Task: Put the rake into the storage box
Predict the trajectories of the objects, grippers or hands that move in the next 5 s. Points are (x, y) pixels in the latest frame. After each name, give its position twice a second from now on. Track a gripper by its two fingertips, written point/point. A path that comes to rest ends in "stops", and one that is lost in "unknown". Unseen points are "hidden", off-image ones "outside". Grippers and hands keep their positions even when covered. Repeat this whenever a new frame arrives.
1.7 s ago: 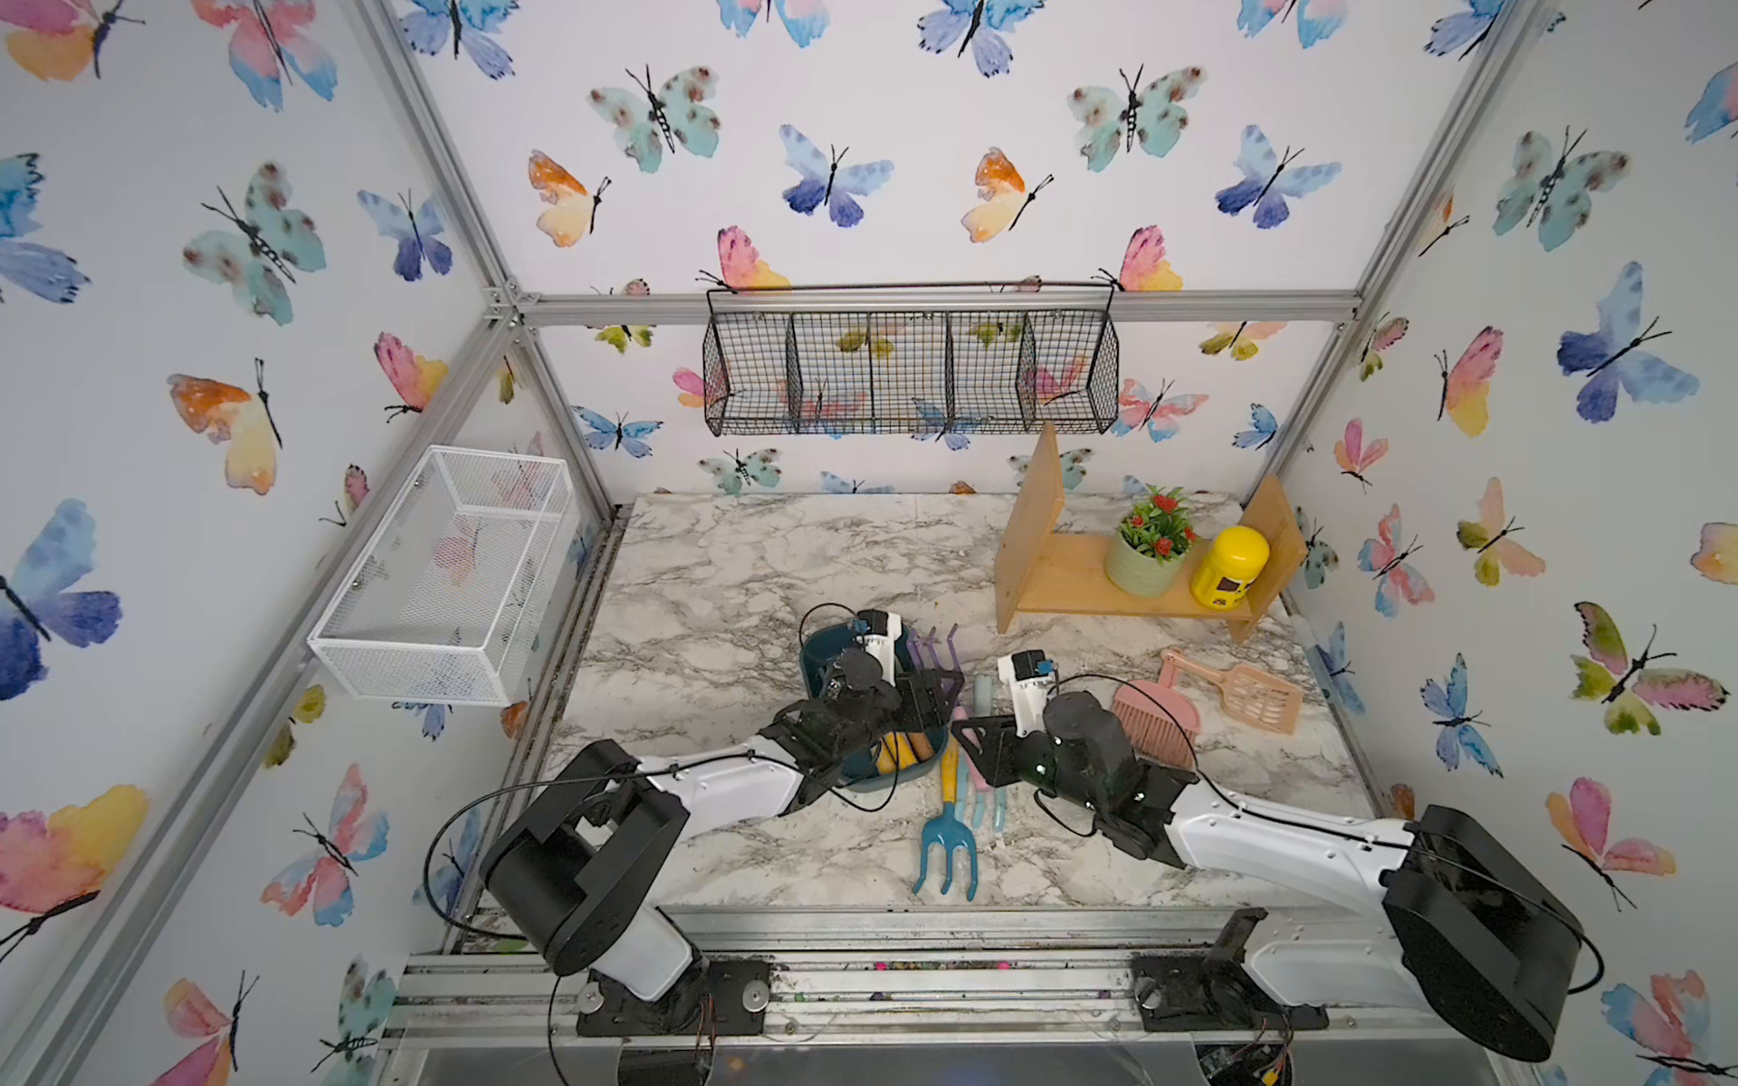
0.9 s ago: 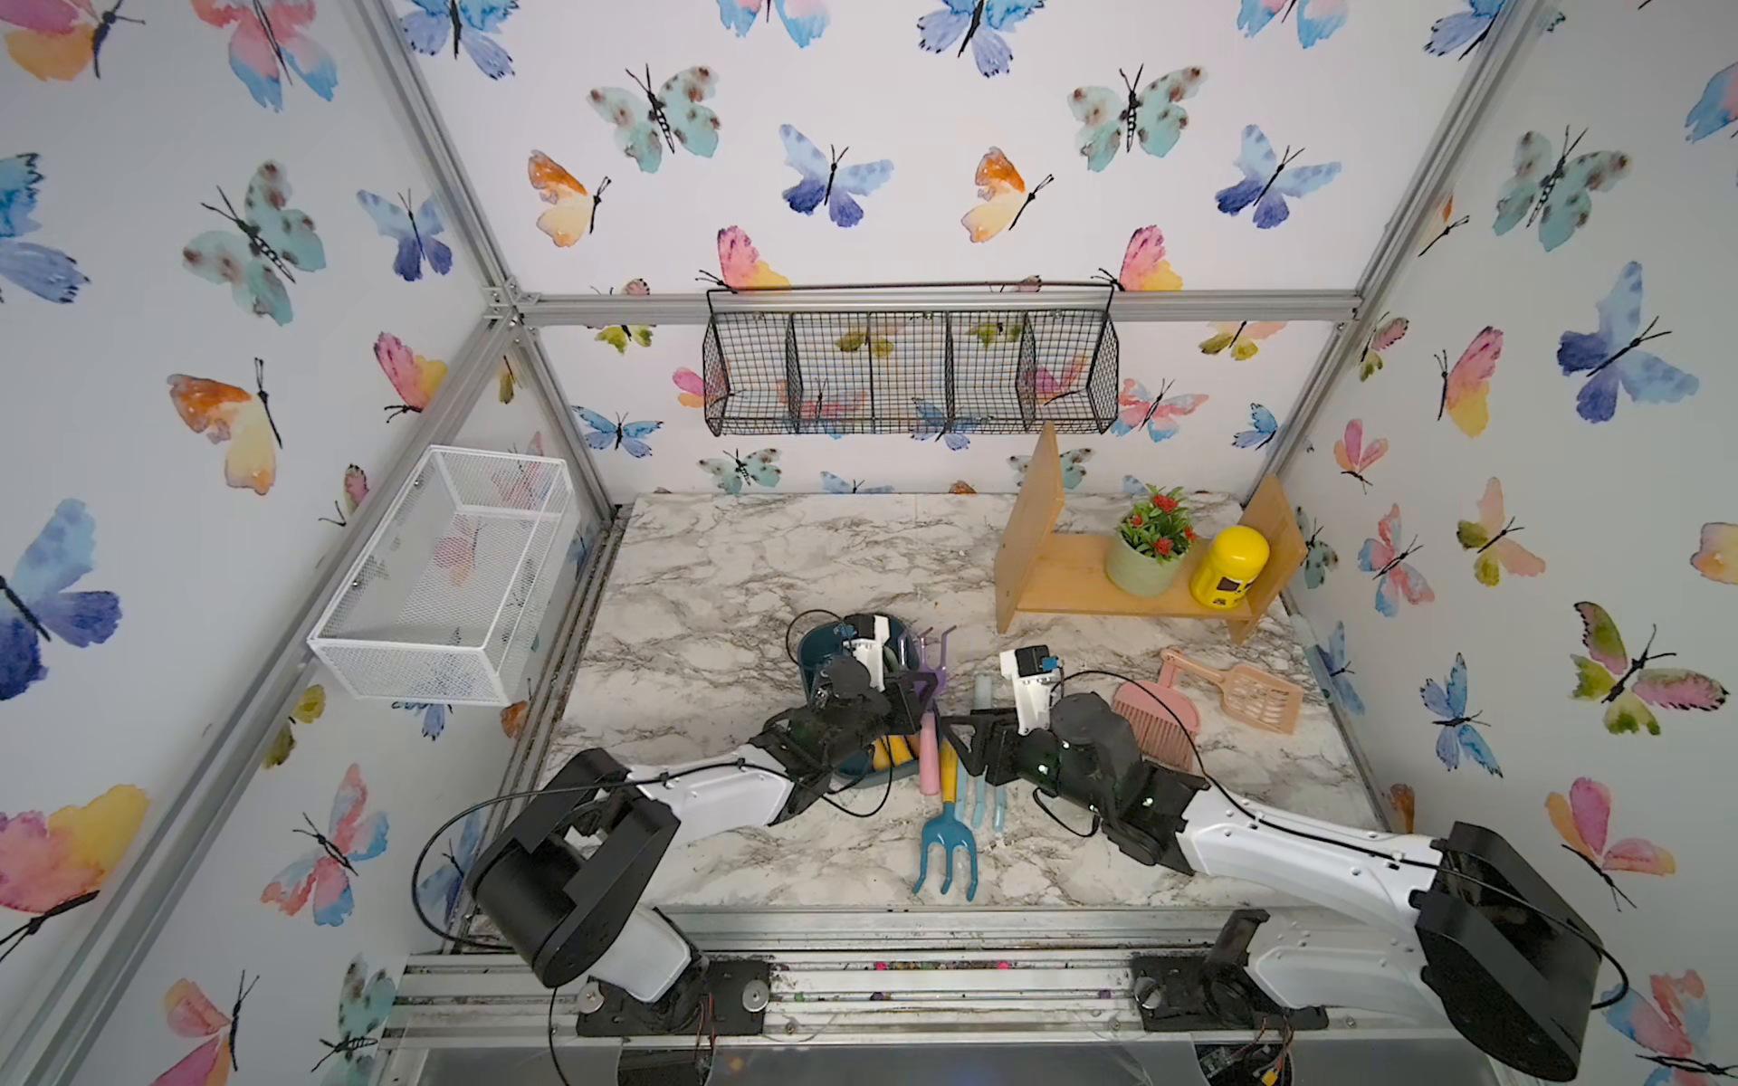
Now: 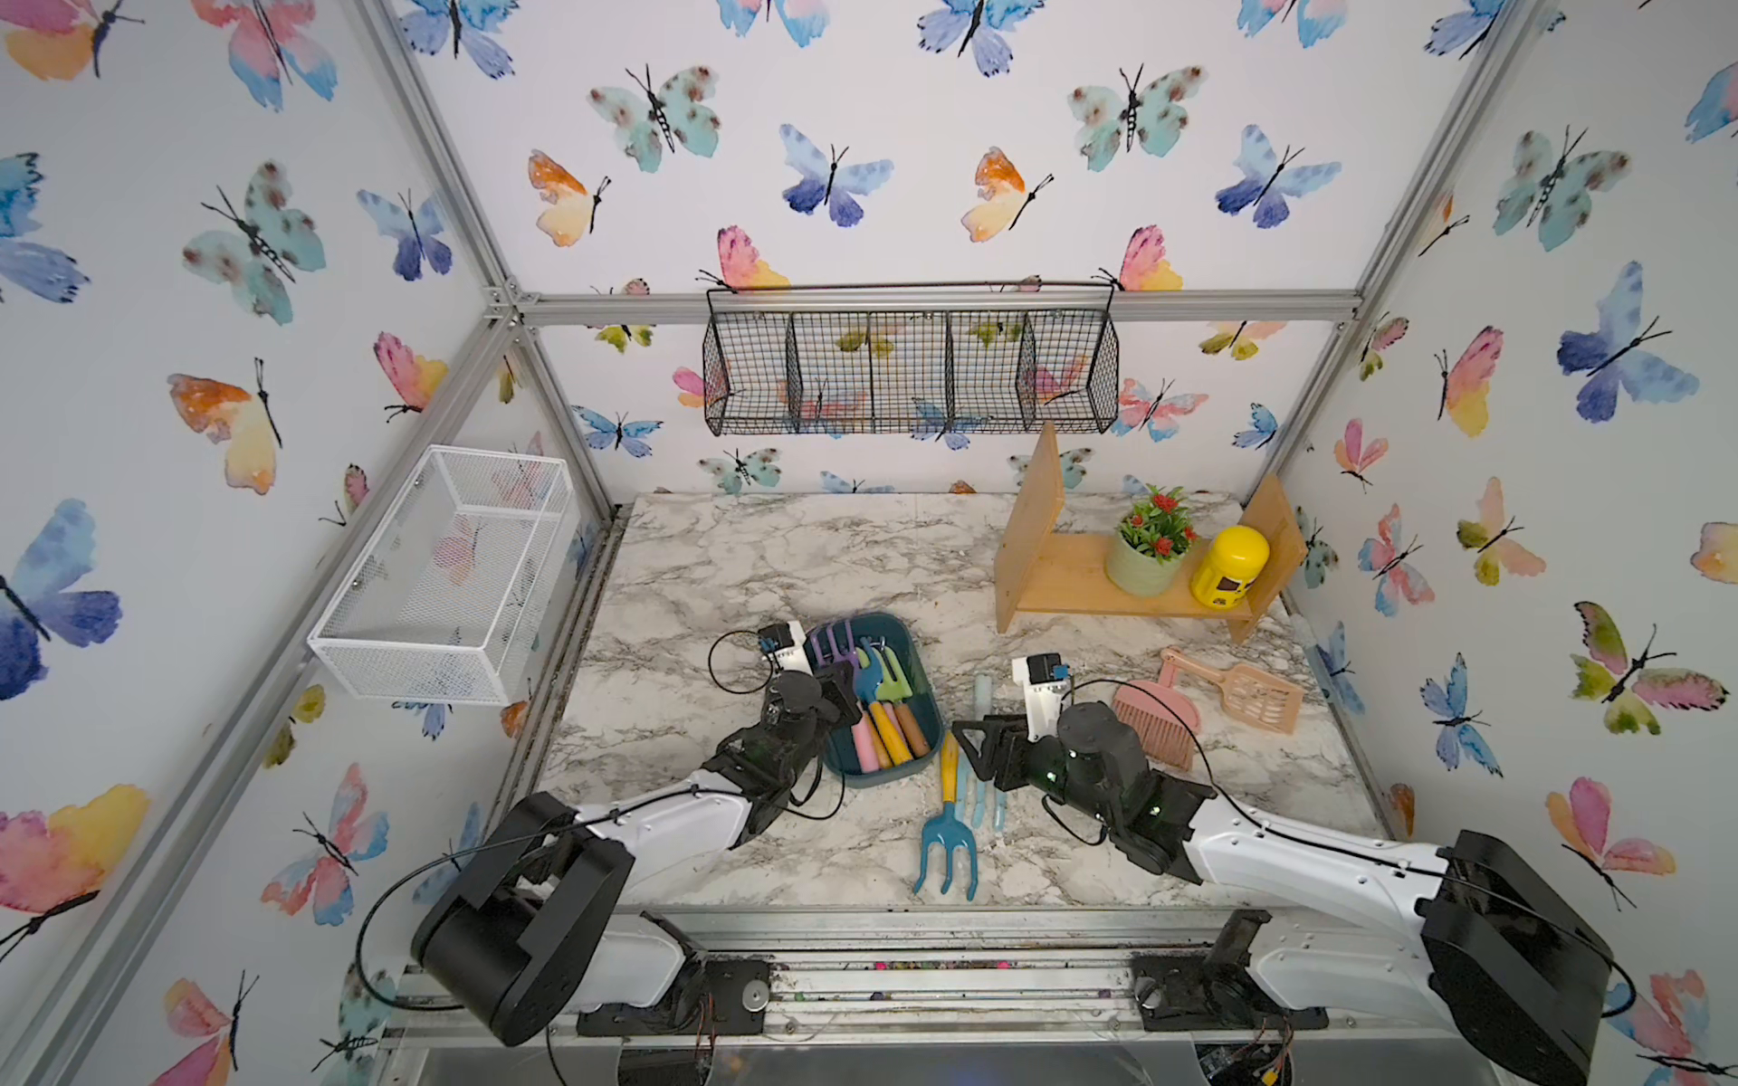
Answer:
light blue hand fork: (986, 763) (986, 763) (986, 763) (986, 763) (986, 763) (990, 766) (1001, 773) (1004, 769) (985, 771) (968, 758) (918, 711)
robot's left gripper: (845, 668)/(848, 667) (820, 683)/(862, 663) (810, 665)/(857, 645) (805, 665)/(853, 645) (805, 668)/(853, 649) (808, 677)/(856, 658) (837, 664)/(894, 650) (898, 668)/(949, 667) (928, 680)/(972, 679) (967, 678)/(976, 678) (911, 646)/(919, 643)
robot's right gripper: (955, 726)/(983, 720) (957, 726)/(985, 721) (961, 747)/(994, 745) (963, 749)/(999, 749) (958, 734)/(994, 734) (962, 721)/(983, 722) (1004, 736)/(1016, 737) (979, 729)/(988, 728) (962, 730)/(971, 728) (951, 723)/(961, 720) (954, 716)/(981, 709)

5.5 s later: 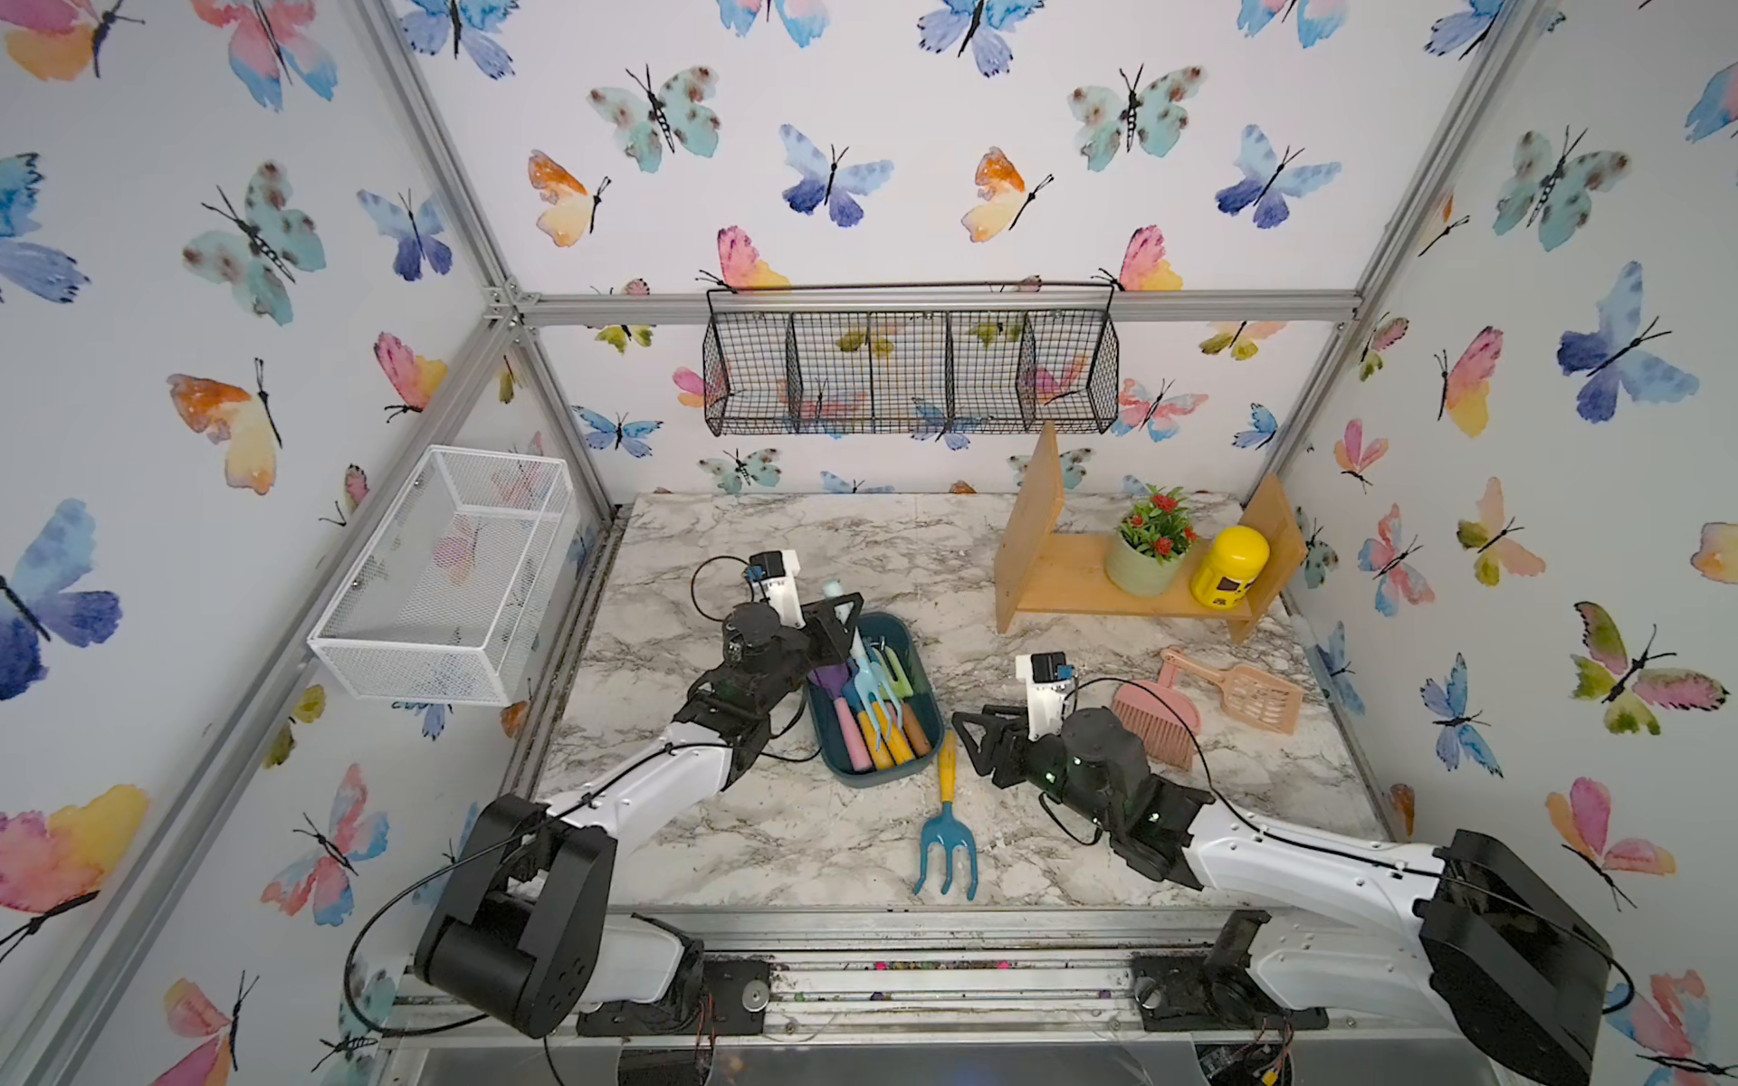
light blue hand fork: (864, 665) (858, 676) (855, 709) stops
teal rake with yellow handle: (945, 825) (945, 825) (945, 825) (945, 825) (945, 825) (945, 825) (980, 808) (1003, 794) (994, 785) (977, 773) (942, 728)
robot's left gripper: (845, 601)/(858, 598) (839, 613)/(852, 609) (838, 664)/(869, 651) (838, 664)/(880, 648) (787, 633)/(837, 615) (788, 640)/(839, 622) (796, 639)/(849, 623) (889, 663)/(935, 659) (948, 672)/(989, 677) (993, 665)/(1000, 666) (946, 634)/(956, 634)
robot's right gripper: (955, 717)/(983, 710) (955, 718)/(982, 712) (954, 720)/(982, 713) (954, 720)/(982, 713) (942, 771)/(972, 764) (917, 793)/(949, 782) (957, 780)/(970, 777) (987, 756)/(1000, 753) (966, 744)/(978, 740) (965, 727)/(979, 723) (973, 721)/(1015, 712)

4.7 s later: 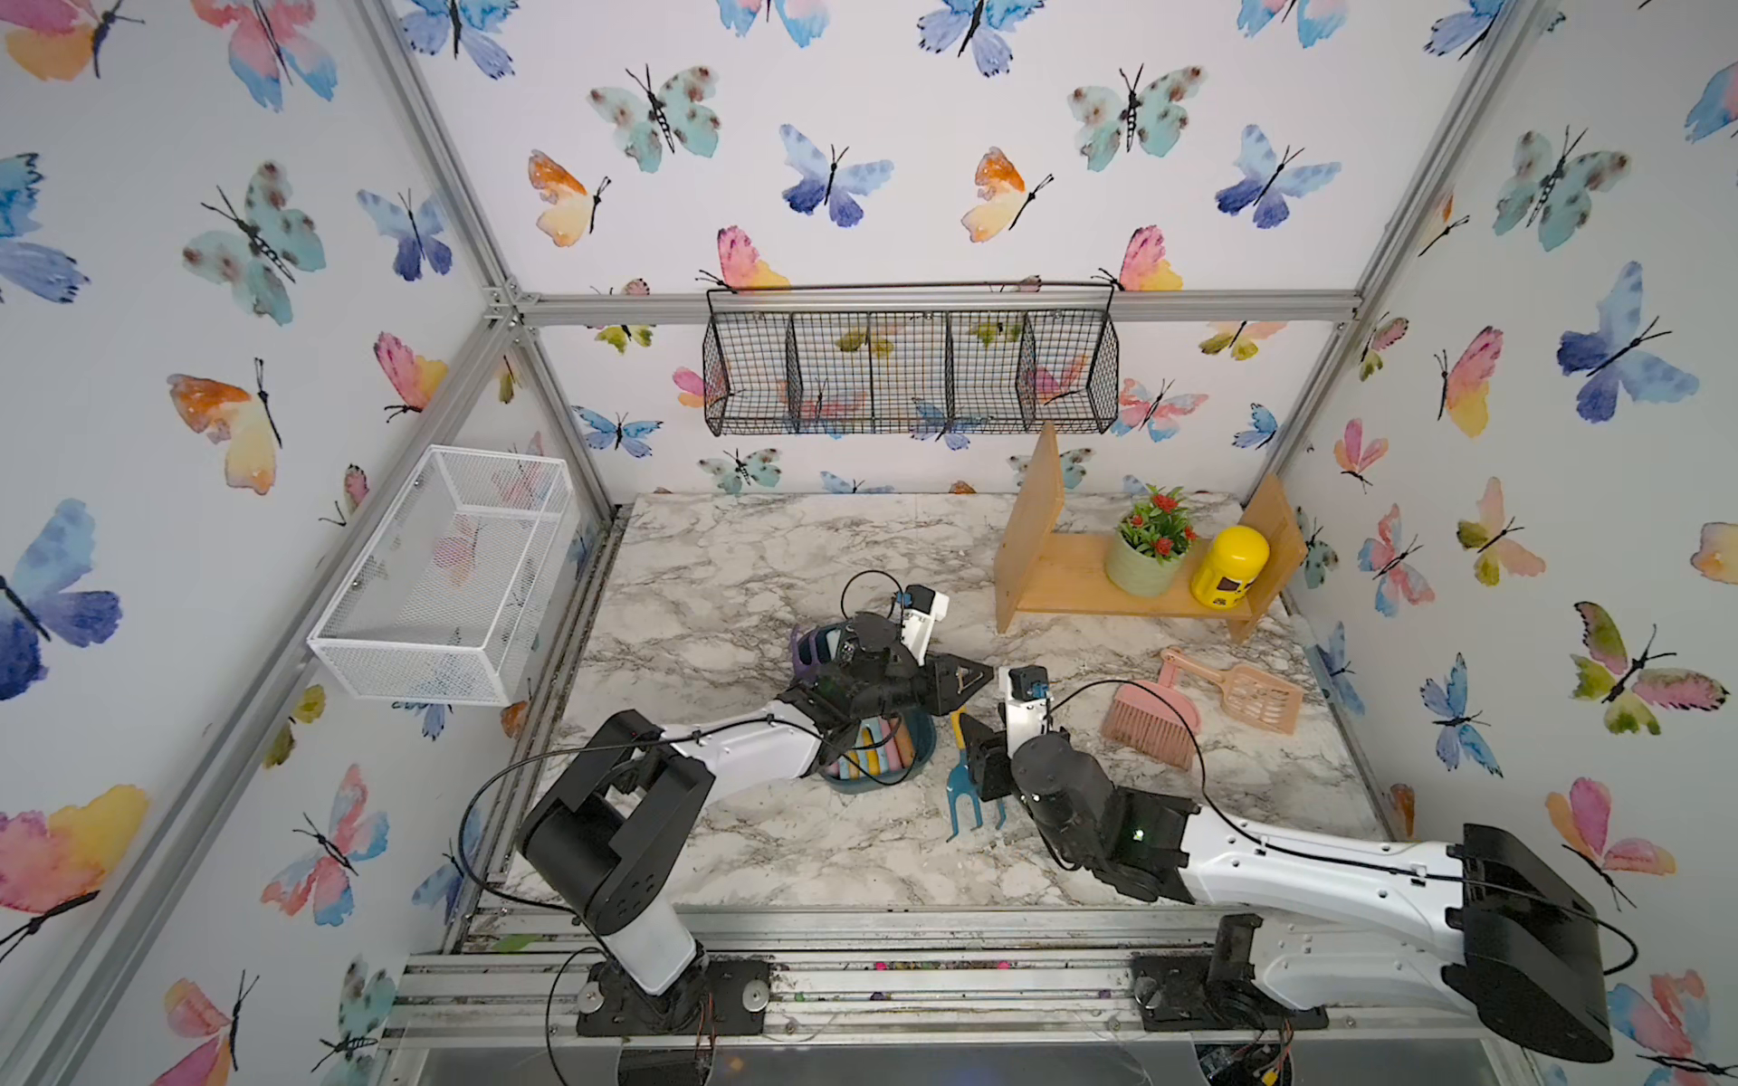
teal rake with yellow handle: (969, 771) (918, 690) (899, 684) (896, 675) (890, 671) (879, 691) stops
robot's left gripper: (979, 669)/(989, 670) (910, 588)/(920, 587) (886, 590)/(897, 589) (885, 599)/(896, 597) (876, 566)/(888, 566) (868, 597)/(881, 596) (876, 623)/(888, 622) (868, 631)/(908, 629) (839, 608)/(891, 607) (679, 606)/(750, 581) (613, 683)/(678, 653)
robot's right gripper: (963, 717)/(999, 709) (976, 723)/(1018, 716) (976, 728)/(1018, 720) (974, 731)/(1016, 723) (974, 731)/(1016, 723) (972, 734)/(1014, 726) (972, 734)/(1014, 726) (972, 734)/(1014, 726) (972, 734)/(1015, 726) (1051, 658)/(1104, 671) (1203, 649)/(1256, 679)

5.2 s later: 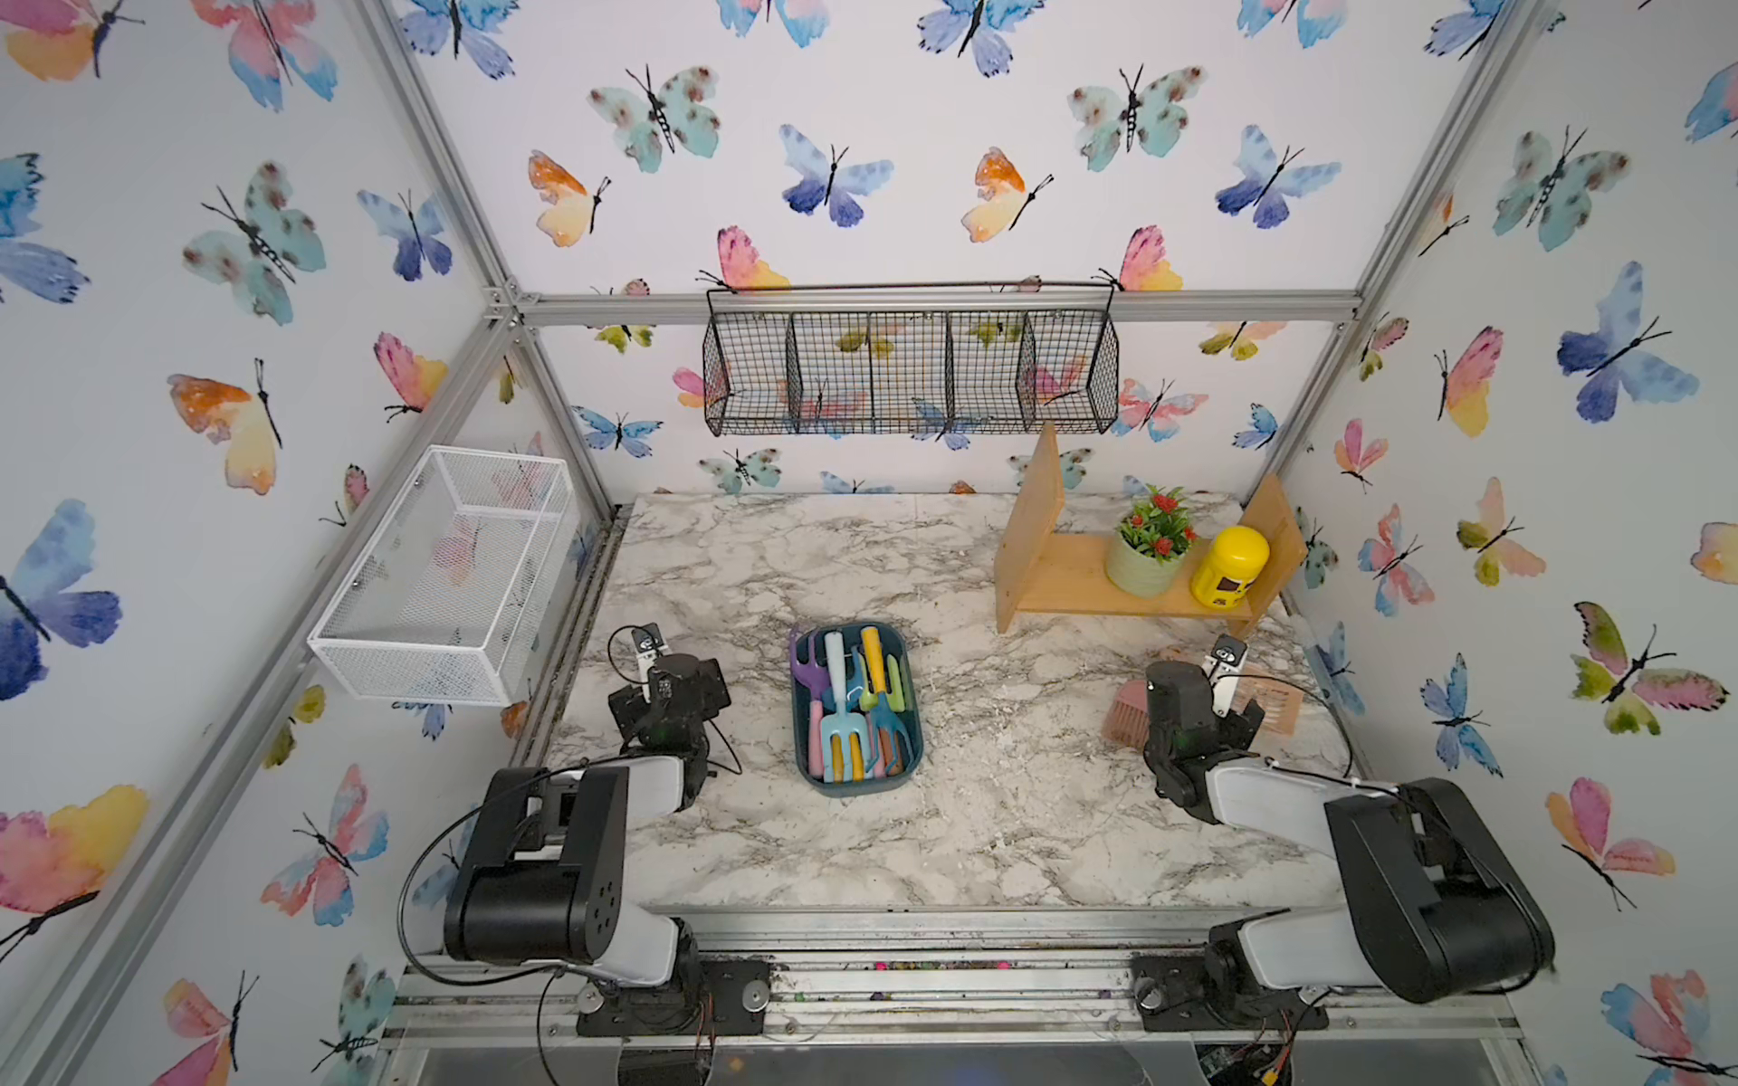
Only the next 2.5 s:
robot's left gripper: (634, 690)/(700, 666) (653, 683)/(724, 669) (669, 683)/(739, 678) stops
robot's right gripper: (1194, 674)/(1248, 701) (1176, 660)/(1229, 677) (1133, 632)/(1202, 640) (1136, 650)/(1205, 654) stops

